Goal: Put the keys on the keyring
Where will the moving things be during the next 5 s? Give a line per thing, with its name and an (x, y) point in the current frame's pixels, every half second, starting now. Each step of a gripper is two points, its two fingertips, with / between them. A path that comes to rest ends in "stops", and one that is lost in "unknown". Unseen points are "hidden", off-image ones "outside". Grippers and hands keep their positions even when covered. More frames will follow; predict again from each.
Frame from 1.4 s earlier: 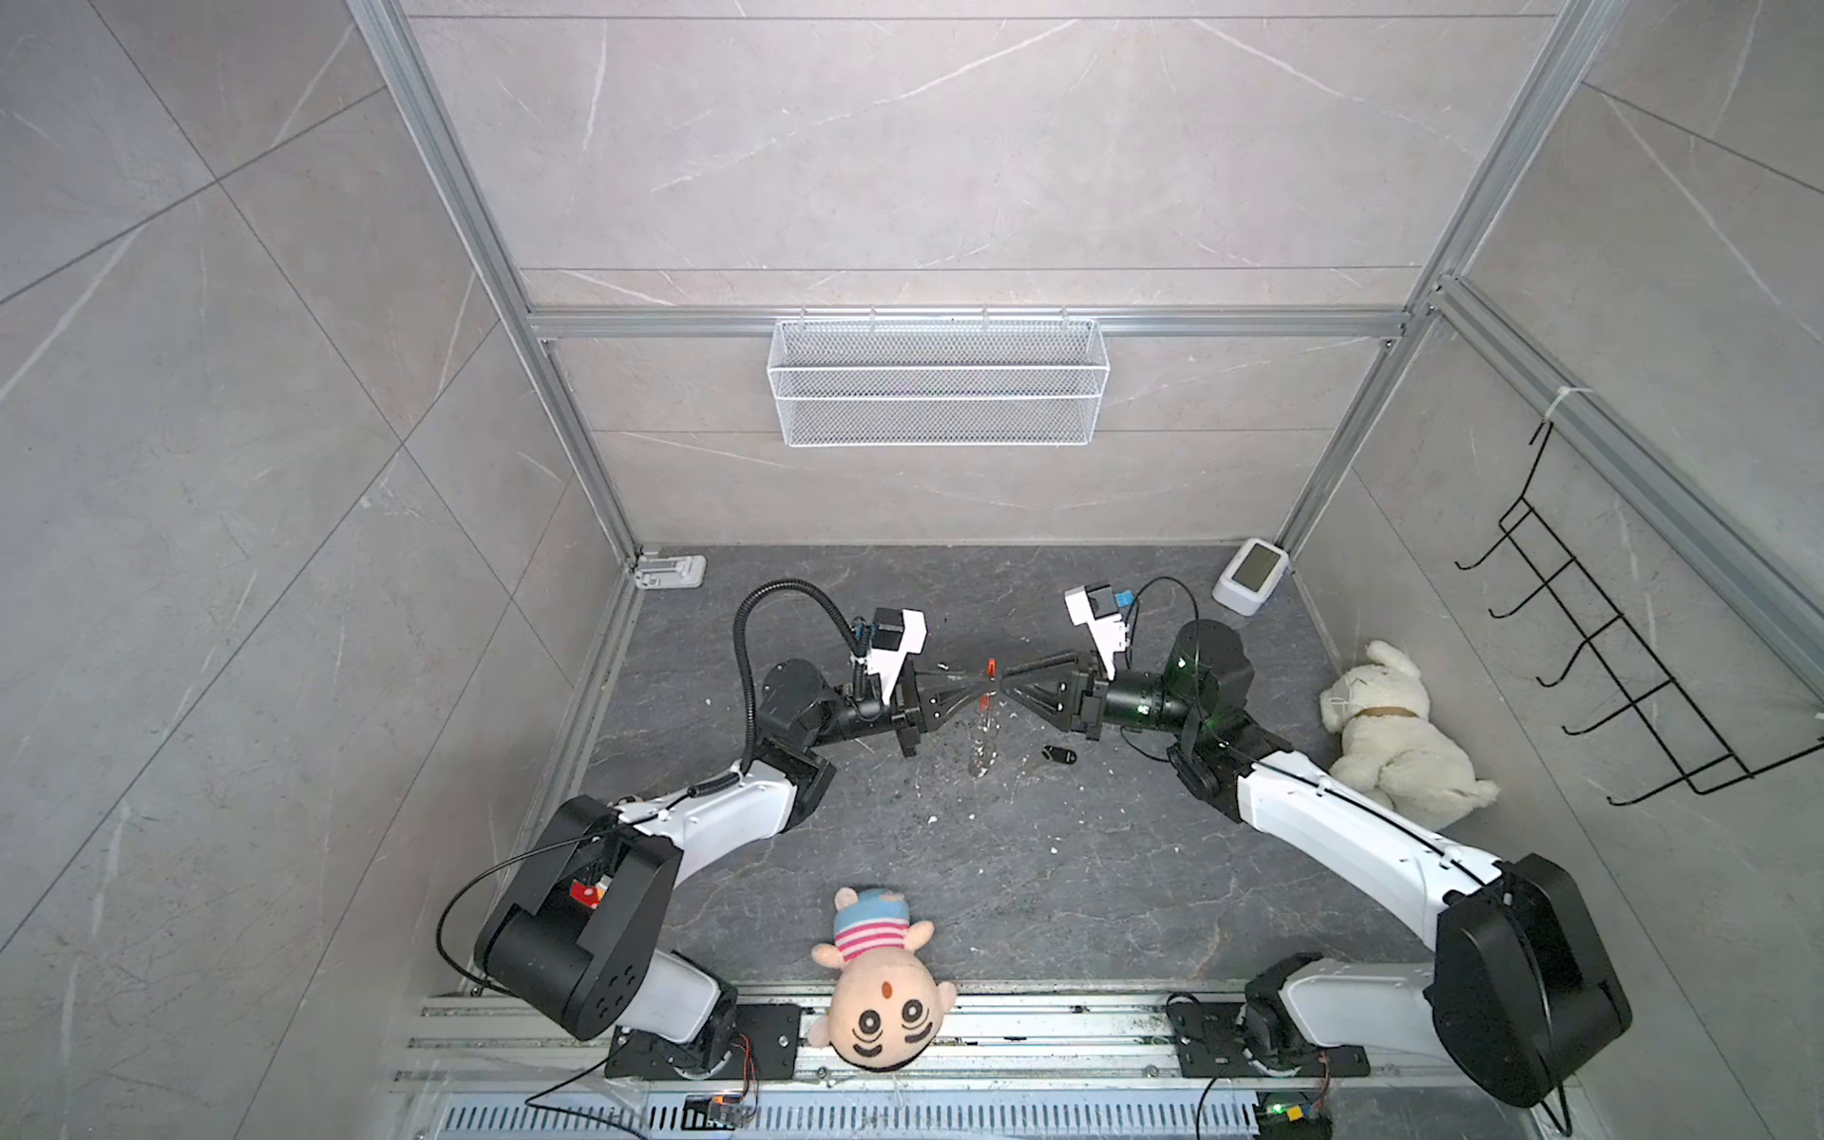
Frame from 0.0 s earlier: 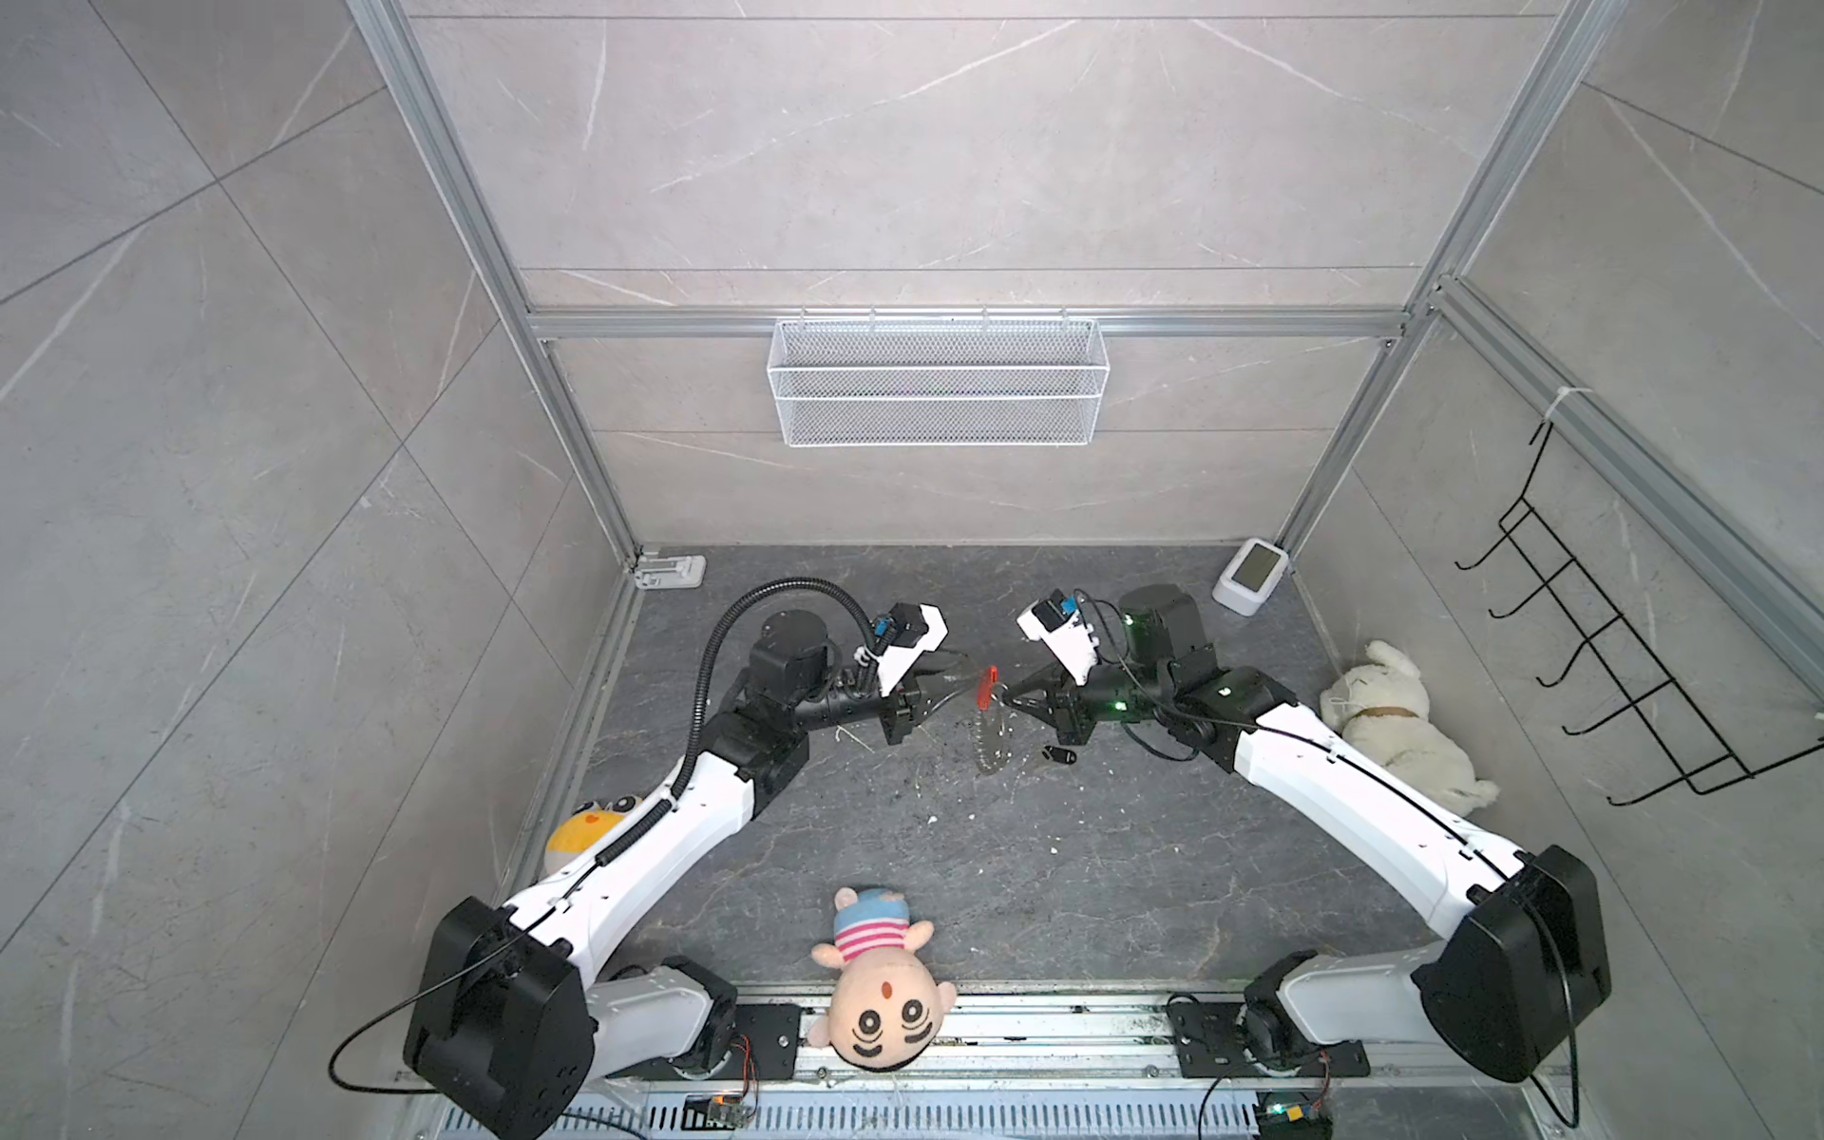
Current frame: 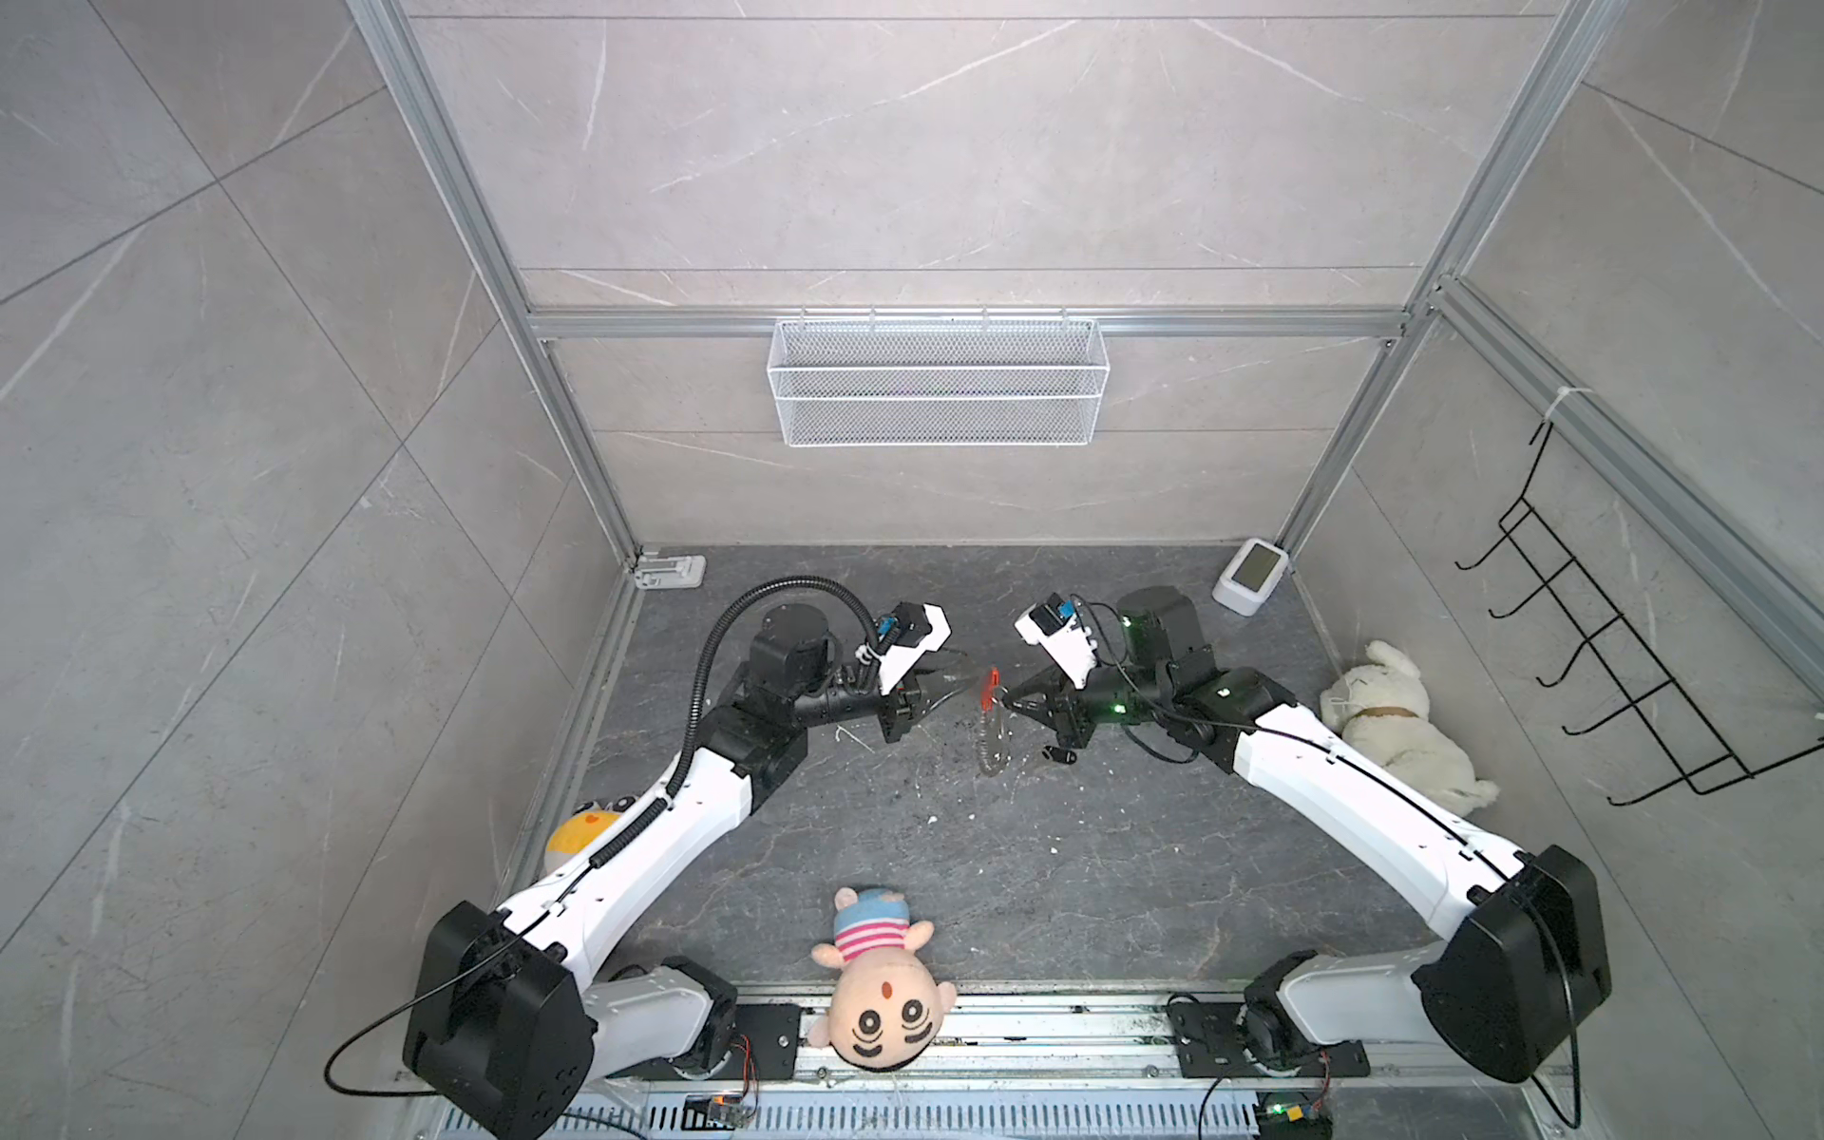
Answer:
large metal keyring with red grip: (992, 718) (984, 730) (977, 741) (969, 748) (963, 737) (978, 705) (964, 706) (942, 705) stops
left gripper: (961, 675)/(955, 695) (965, 689)/(961, 706) (969, 703)/(967, 716) (970, 712)/(970, 722) (964, 706)/(964, 712) (973, 676)/(973, 681) (966, 672)/(966, 678) (946, 671)/(948, 676) stops
right gripper: (1000, 693)/(1000, 698) (994, 702)/(994, 709) (988, 711)/(988, 719) (986, 711)/(984, 724) (994, 686)/(986, 712) (997, 676)/(991, 695) (1012, 687)/(1009, 700) (1032, 723)/(1034, 735) (1043, 750)/(1049, 761) (1043, 750)/(1047, 761) (1046, 734)/(1051, 745)

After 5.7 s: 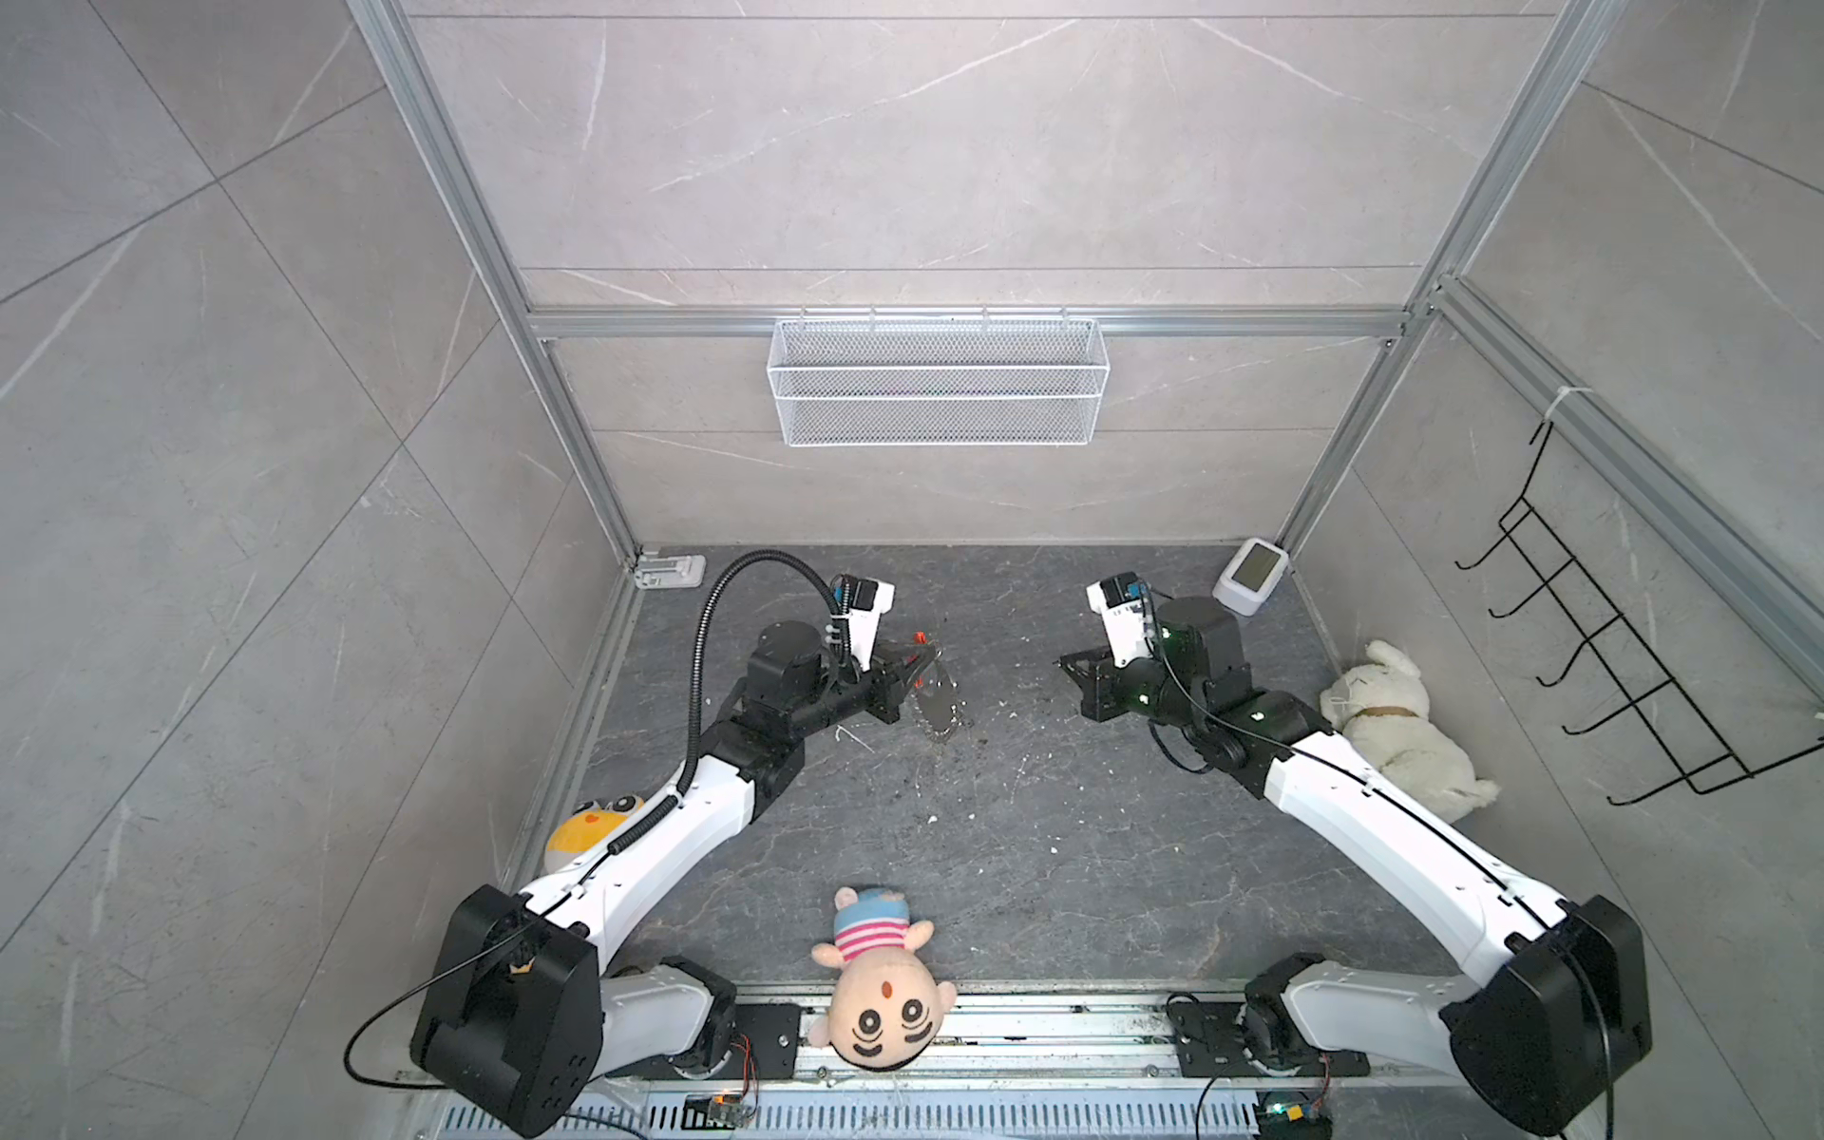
large metal keyring with red grip: (935, 687) (972, 712) (977, 725) (978, 734) stops
key with black tag: (1066, 670) (1003, 695) (994, 710) (990, 716) (991, 710) (989, 710) (989, 716) (989, 717) (988, 719) (987, 720) (996, 707)
left gripper: (929, 650)/(932, 655) (969, 675)/(969, 681) (973, 690)/(973, 695) stops
right gripper: (1060, 658)/(1060, 667) (1006, 673)/(1006, 678) (999, 685)/(999, 691) (991, 690)/(991, 696) (989, 685)/(989, 690) (996, 685)/(996, 690) (994, 692)/(994, 698) (988, 694)/(988, 700) (987, 696)/(987, 702) (989, 699)/(989, 705) (998, 685)/(998, 691)

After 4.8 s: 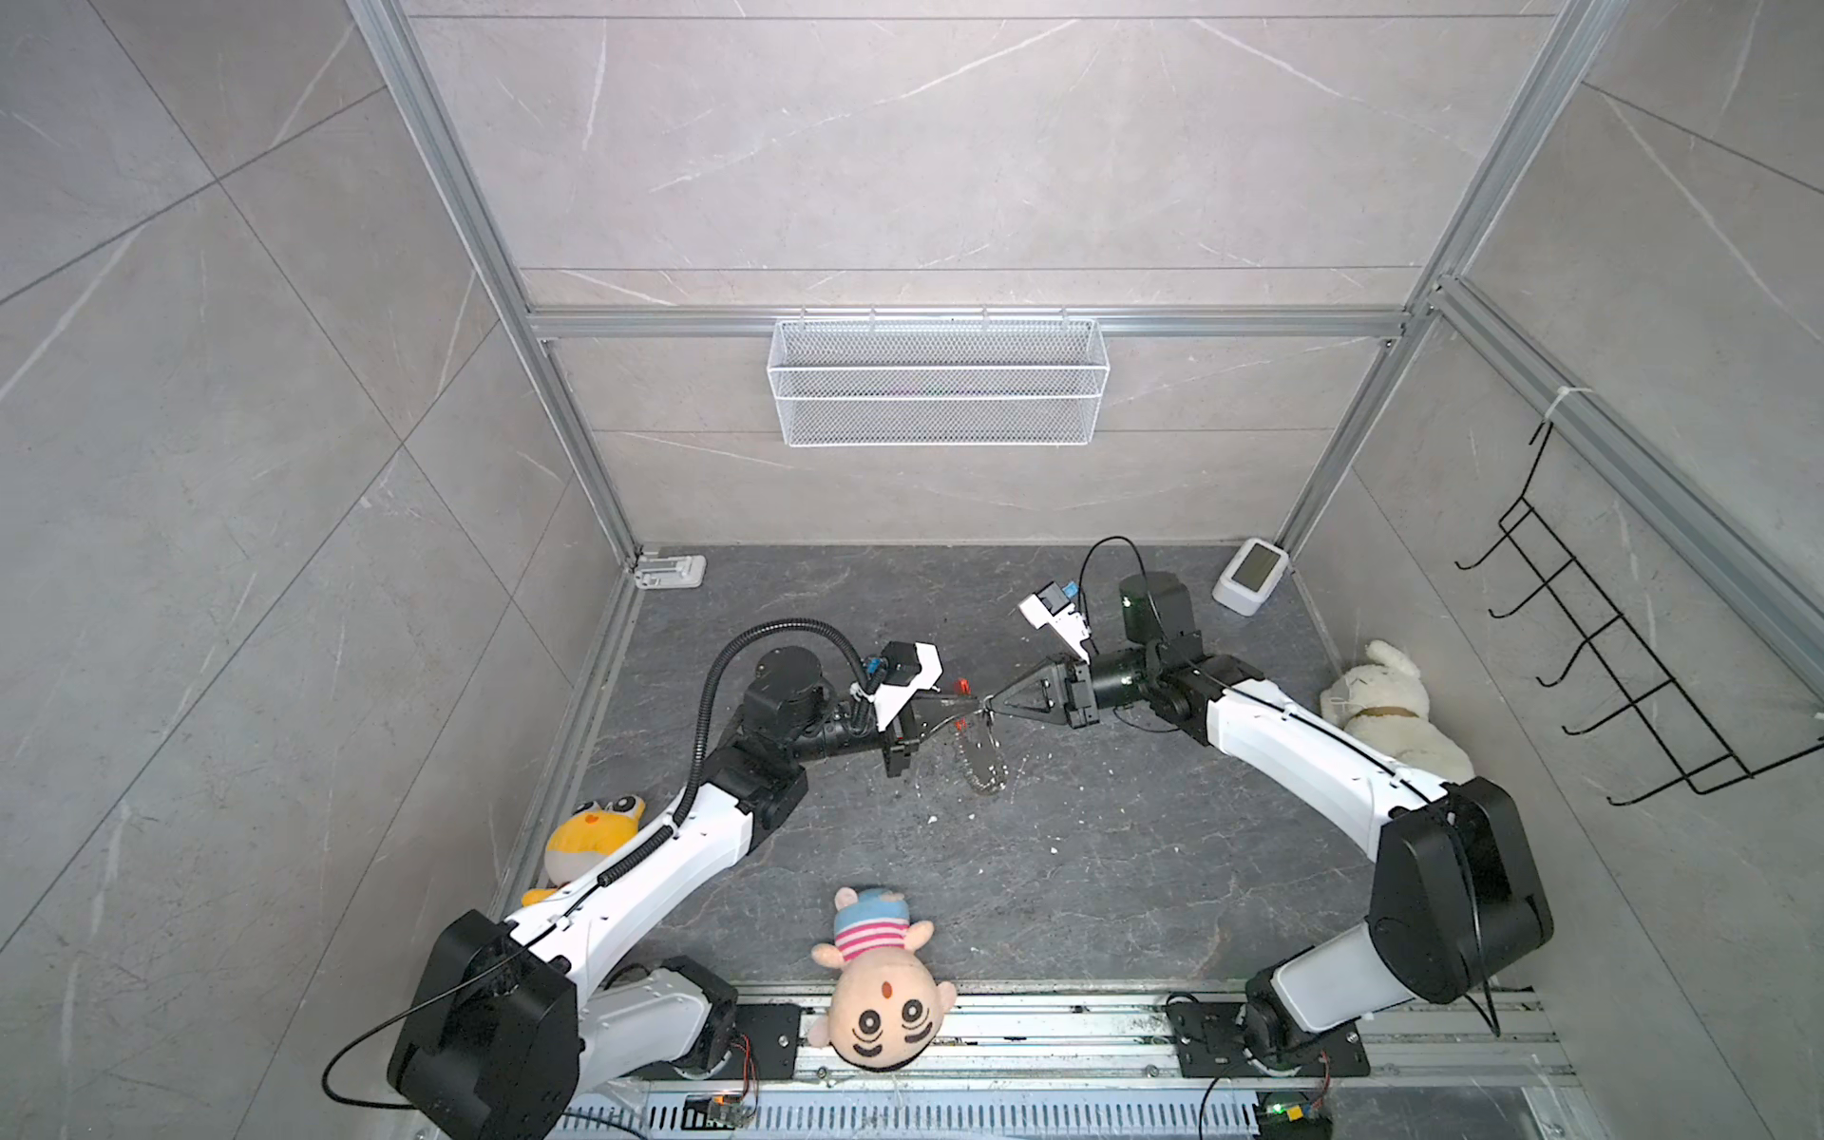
key with black tag: (989, 715) (1013, 714) (1053, 777) stops
right gripper: (989, 695)/(989, 701) (1016, 694)/(1017, 700) (1053, 762)/(1060, 771) (1041, 739)/(1055, 751) (1016, 713)/(1026, 729) (992, 687)/(998, 707) (993, 700)/(995, 710) (1000, 715)/(1000, 724) (998, 727)/(998, 735) (989, 724)/(989, 732) (989, 715)/(989, 721)

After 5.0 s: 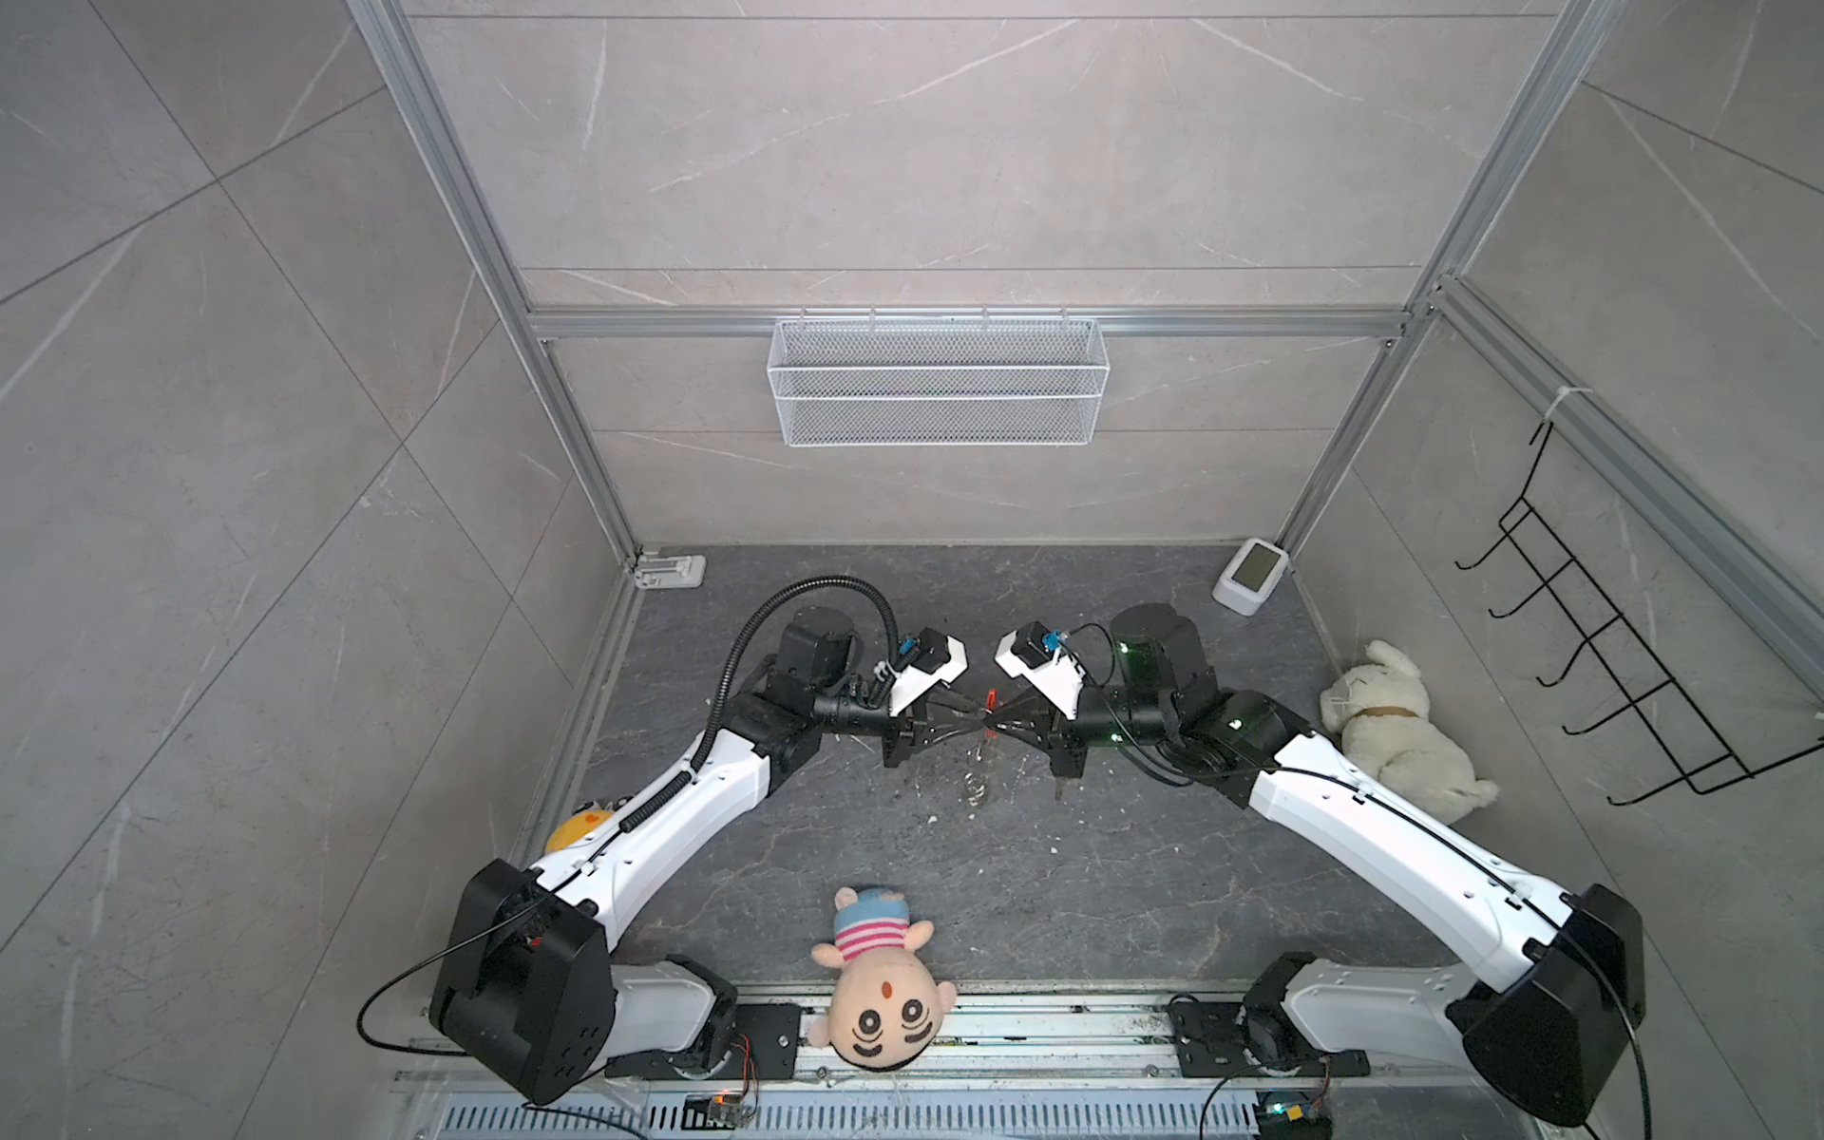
large metal keyring with red grip: (983, 750) (976, 755) (973, 744) (975, 710) (989, 687) (992, 698) (995, 724) (972, 727) (984, 735) stops
left gripper: (980, 715)/(980, 721) (977, 712)/(977, 717) (974, 699)/(974, 705) (972, 673)/(972, 678) (986, 664)/(986, 673) (983, 667)/(983, 675) (966, 655)/(952, 678) (980, 687)/(975, 701) (979, 692)/(977, 704) (974, 694)/(976, 707) (978, 709)/(979, 715)
right gripper: (989, 715)/(989, 721) (982, 706)/(984, 717) (982, 693)/(985, 707) (995, 673)/(998, 687) (995, 661)/(995, 673) (992, 661)/(992, 667) (995, 687)/(995, 695) (989, 693)/(989, 698) (986, 695)/(986, 704) (988, 691)/(986, 704) (1004, 685)/(995, 712)

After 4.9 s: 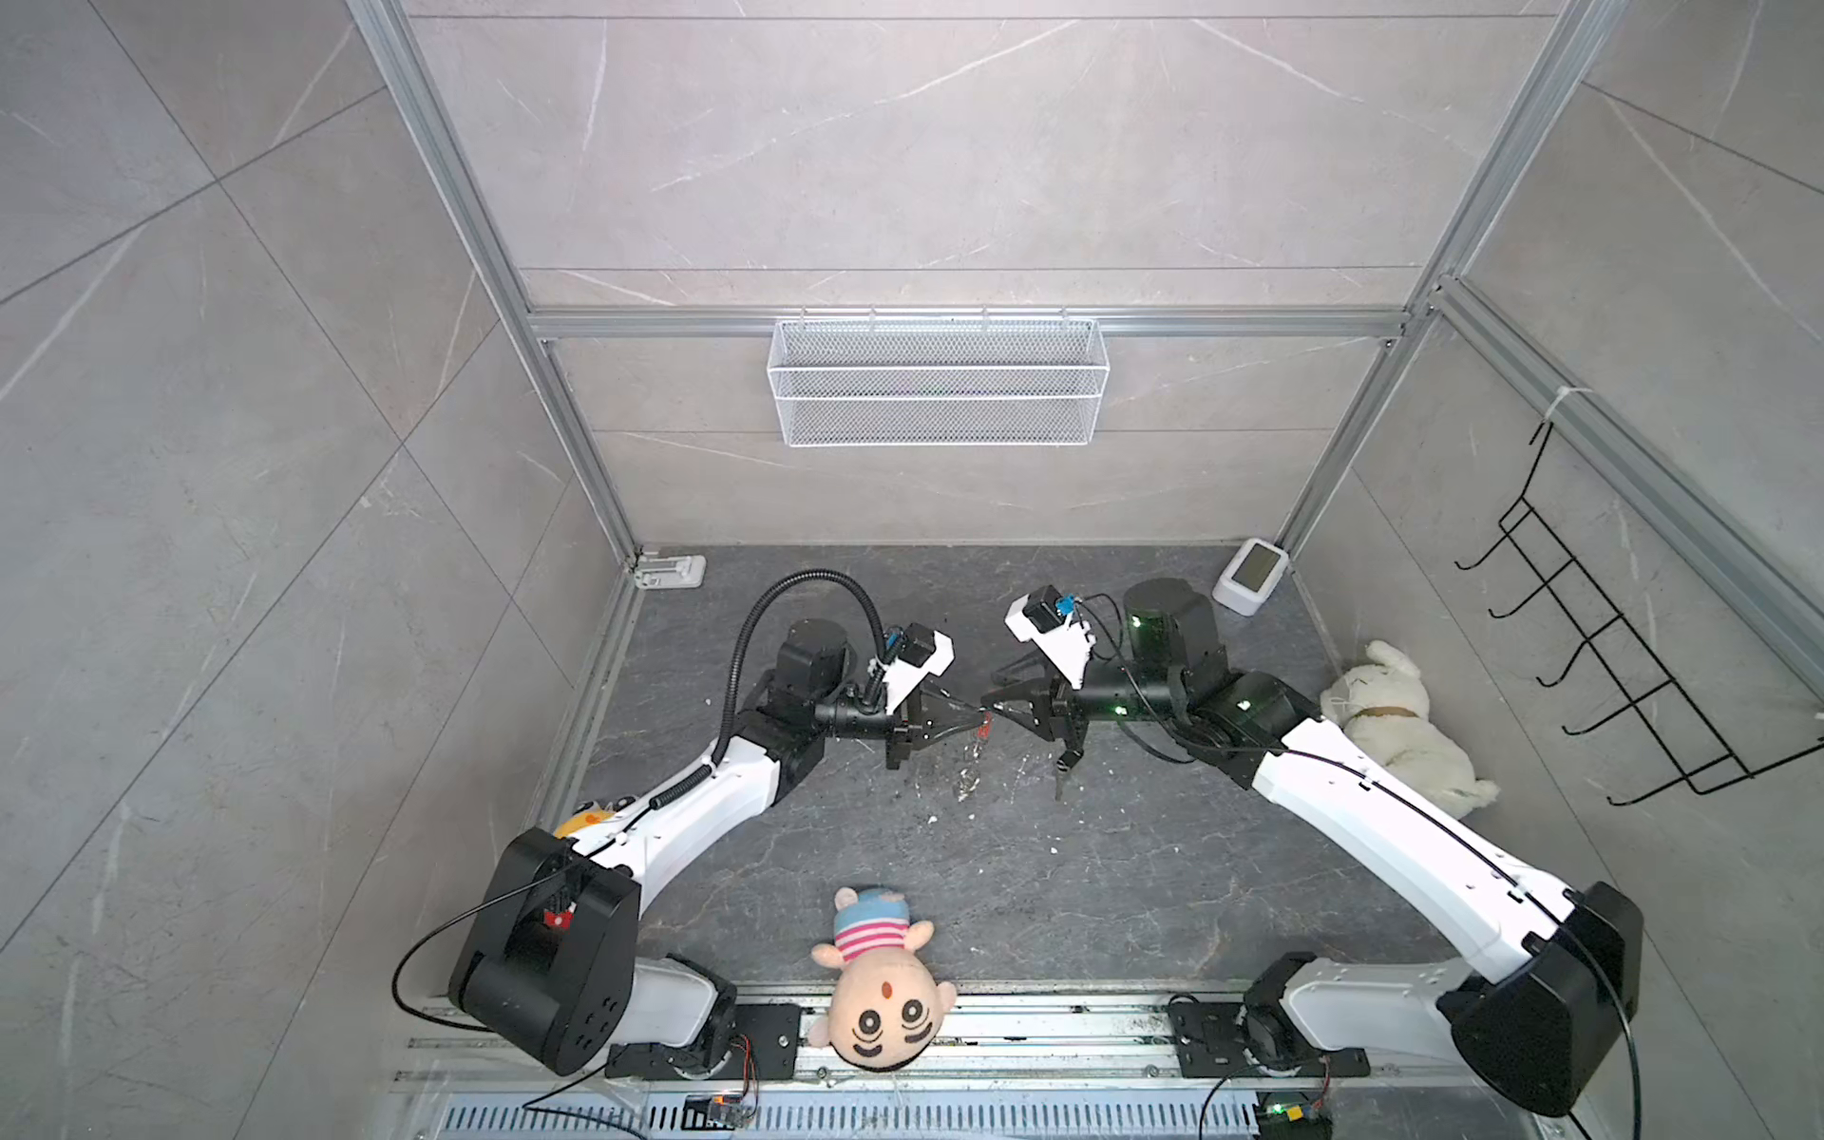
large metal keyring with red grip: (975, 747) (973, 729) (963, 724) (960, 731) (967, 729) (963, 728) (954, 729) (933, 714) (932, 730) (980, 772) (980, 761)
key with black tag: (1063, 767) (1063, 767) (1062, 768) (1060, 769) (1059, 773) (1048, 762) (1032, 740) (1023, 730) (1023, 744) (1000, 741) (1004, 735)
left gripper: (980, 712)/(980, 718) (970, 696)/(971, 702) (963, 691)/(966, 697) (963, 695)/(966, 701) (963, 695)/(966, 701) (960, 693)/(963, 699) (956, 690)/(959, 696) (932, 684)/(935, 690) (935, 684)/(938, 690) (983, 730)/(983, 735) (986, 722)/(986, 727)
right gripper: (995, 675)/(983, 704) (1039, 724)/(1040, 743) (1059, 752)/(1067, 767) (1047, 756)/(1059, 770) (1048, 763)/(1059, 774) (1048, 753)/(1055, 761) (1042, 731)/(1045, 737) (1031, 719)/(1032, 725) (1023, 727)/(1023, 732) (1003, 721)/(1003, 727) (1006, 715)/(1006, 720)

